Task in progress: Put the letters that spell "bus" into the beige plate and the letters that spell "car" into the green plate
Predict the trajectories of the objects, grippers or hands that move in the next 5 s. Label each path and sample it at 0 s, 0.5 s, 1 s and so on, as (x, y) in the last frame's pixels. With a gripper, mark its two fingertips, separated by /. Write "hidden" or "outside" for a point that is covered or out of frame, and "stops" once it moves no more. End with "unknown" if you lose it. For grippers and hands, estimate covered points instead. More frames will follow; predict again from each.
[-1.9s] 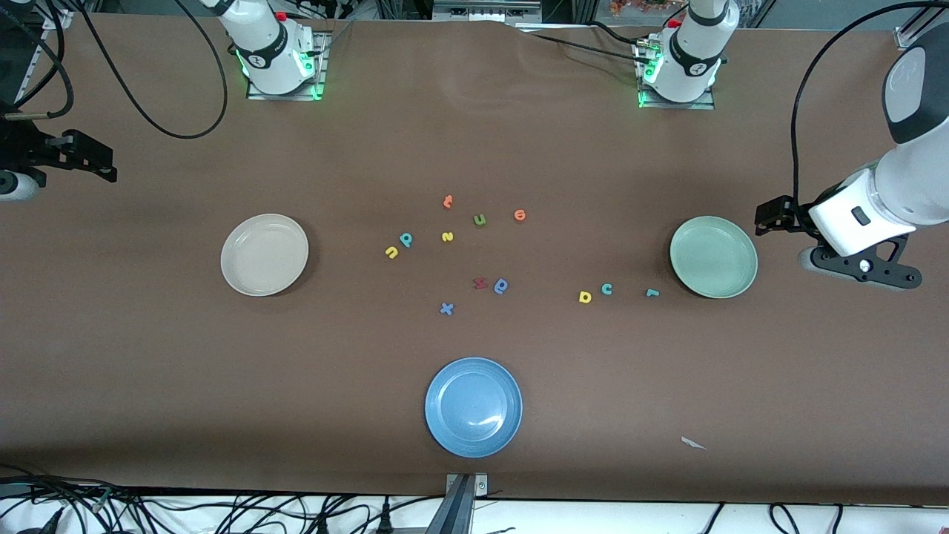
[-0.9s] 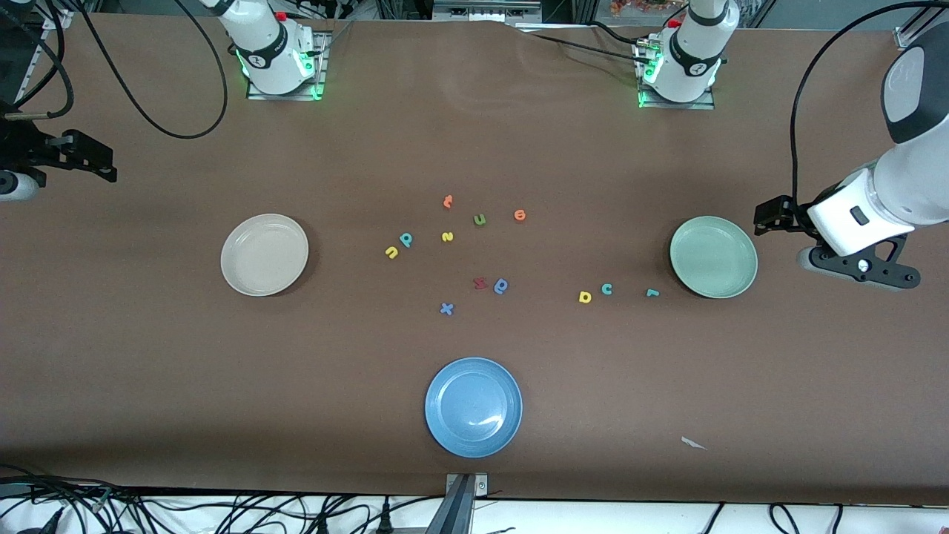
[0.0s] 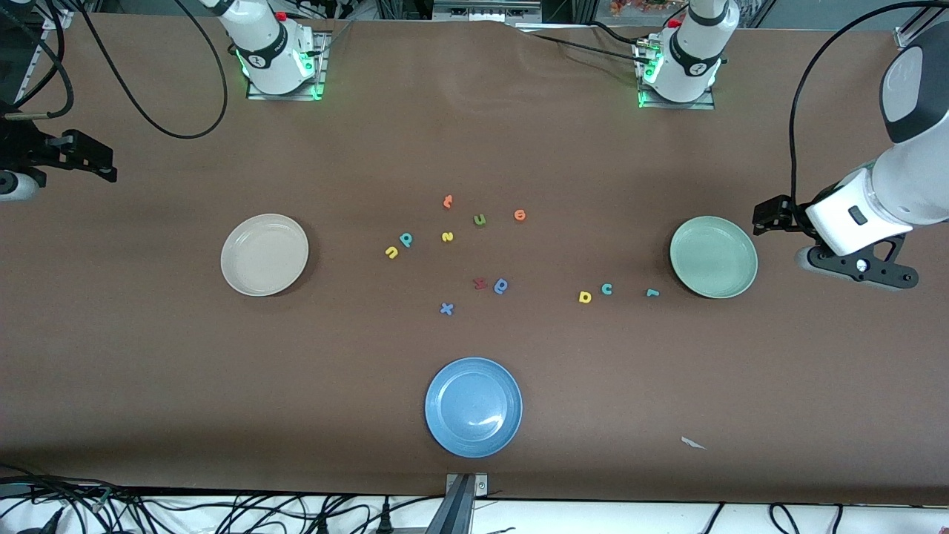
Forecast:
robot's left gripper: (757, 229)/(814, 243) (756, 229)/(813, 243) (755, 231)/(812, 242) (739, 246)/(792, 240) (701, 299)/(743, 277) (664, 312)/(694, 285) (638, 300)/(659, 276) (638, 298)/(650, 280) (642, 300)/(654, 282) (644, 301)/(653, 288) (648, 300)/(652, 293)
robot's right gripper: (48, 180)/(112, 176) (53, 181)/(116, 176) (55, 181)/(118, 176) (53, 181)/(116, 176) (59, 180)/(121, 175) (117, 199)/(171, 189) (192, 231)/(243, 223) (284, 235)/(329, 230) (330, 226)/(372, 223) (342, 233)/(382, 229) (357, 242)/(395, 237)

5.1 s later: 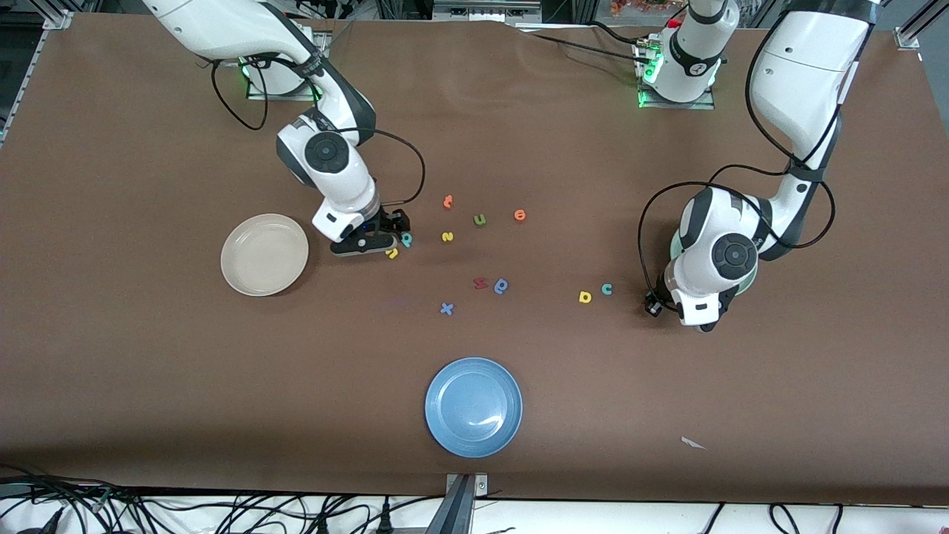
robot's left gripper: (648, 300)/(652, 294) (653, 309)/(657, 303) (685, 285)/(691, 280) (692, 252)/(699, 249) (686, 254)/(700, 248) (661, 278)/(695, 259) (620, 293)/(645, 265) (602, 295)/(618, 262) (596, 300)/(608, 268) (599, 298)/(607, 275) (598, 299)/(606, 277)
robot's right gripper: (361, 242)/(398, 237) (364, 251)/(402, 246) (363, 256)/(399, 251) (369, 255)/(404, 250) (364, 260)/(400, 254) (360, 262)/(396, 257) (365, 262)/(399, 256) (371, 262)/(397, 258) (376, 261)/(395, 258) (376, 257)/(403, 254) (382, 256)/(400, 254)

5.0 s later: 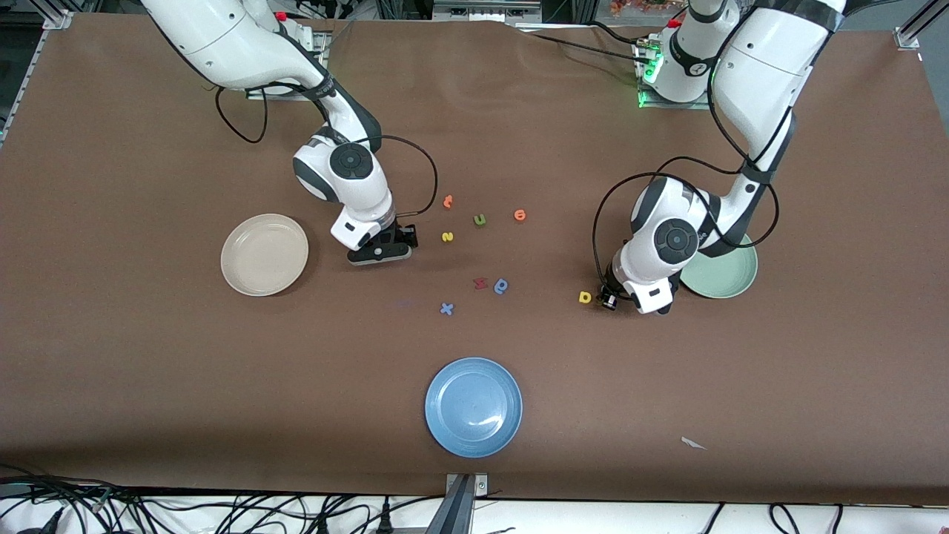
robot's left gripper: (598, 298)/(606, 277) (600, 296)/(604, 286) (622, 302)/(627, 292) (683, 273)/(692, 265) (706, 250)/(715, 244) (695, 255)/(720, 239) (654, 293)/(679, 263) (595, 312)/(615, 279) (585, 316)/(602, 283) (575, 309)/(589, 280) (577, 306)/(584, 292)
robot's right gripper: (382, 256)/(400, 254) (384, 256)/(398, 254) (356, 262)/(371, 260) (284, 267)/(299, 263) (224, 257)/(238, 251) (227, 254)/(242, 249) (233, 255)/(267, 244) (303, 246)/(337, 240) (359, 239)/(392, 236) (384, 237)/(415, 234) (386, 239)/(416, 237)

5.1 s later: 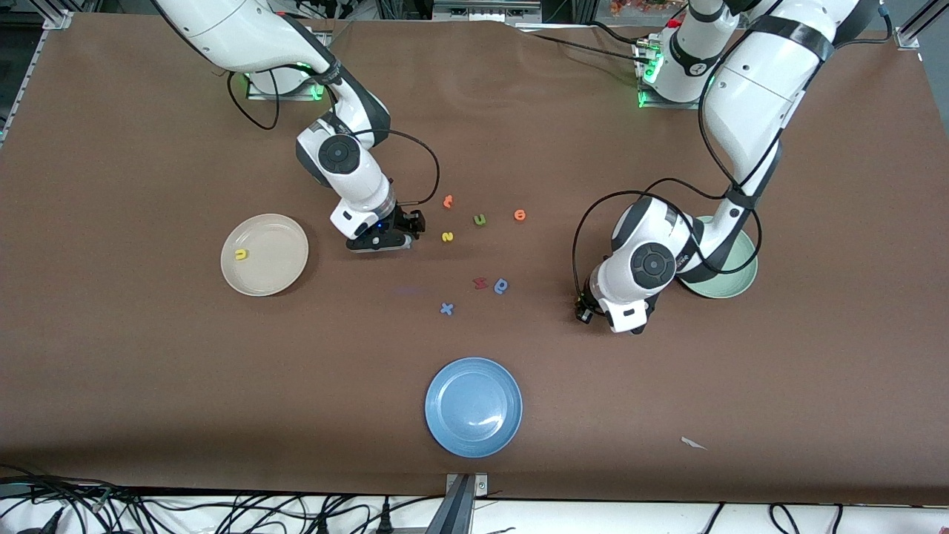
robot's left gripper: (577, 305)/(583, 293) (593, 314)/(598, 304) (661, 291)/(670, 282) (719, 258)/(730, 252) (719, 248)/(731, 242) (718, 258)/(755, 242) (733, 273)/(779, 259) (760, 275)/(812, 266) (741, 258)/(798, 254) (740, 242)/(798, 239) (730, 224)/(790, 221)
robot's right gripper: (386, 239)/(416, 237) (388, 242)/(417, 238) (388, 243)/(415, 239) (396, 244)/(412, 242) (398, 245)/(410, 243) (380, 250)/(393, 248) (301, 265)/(314, 262) (265, 262)/(280, 257) (297, 255)/(327, 248) (379, 241)/(409, 240) (420, 241)/(448, 243)

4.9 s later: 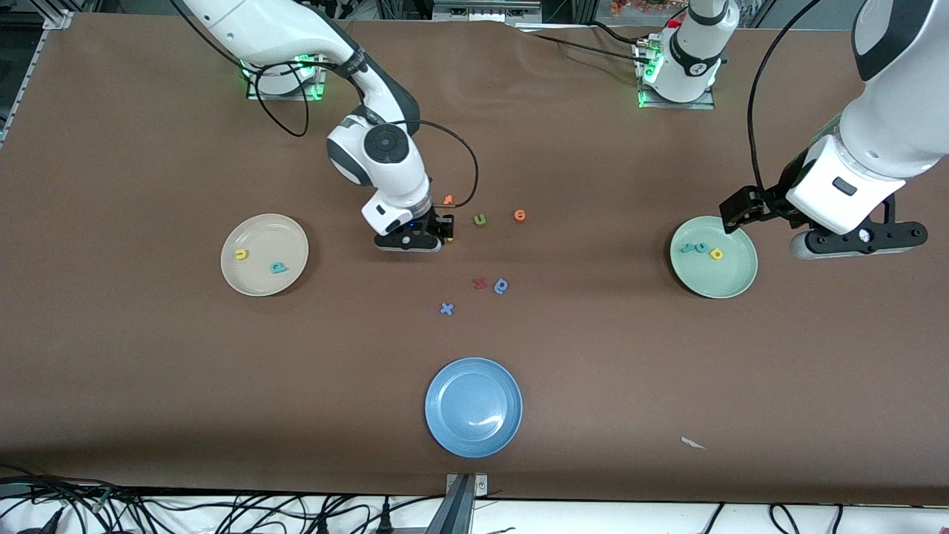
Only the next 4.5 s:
yellow letter s: (446, 236) hidden hidden hidden hidden hidden hidden (257, 266) stops
robot's right gripper: (413, 241)/(442, 242) (435, 236)/(463, 239) (438, 240)/(457, 242) (442, 242)/(454, 242) (424, 251)/(435, 252) (349, 263)/(362, 262) (248, 260)/(261, 257) (235, 257)/(274, 249) (185, 247)/(236, 242) (129, 233)/(184, 230)

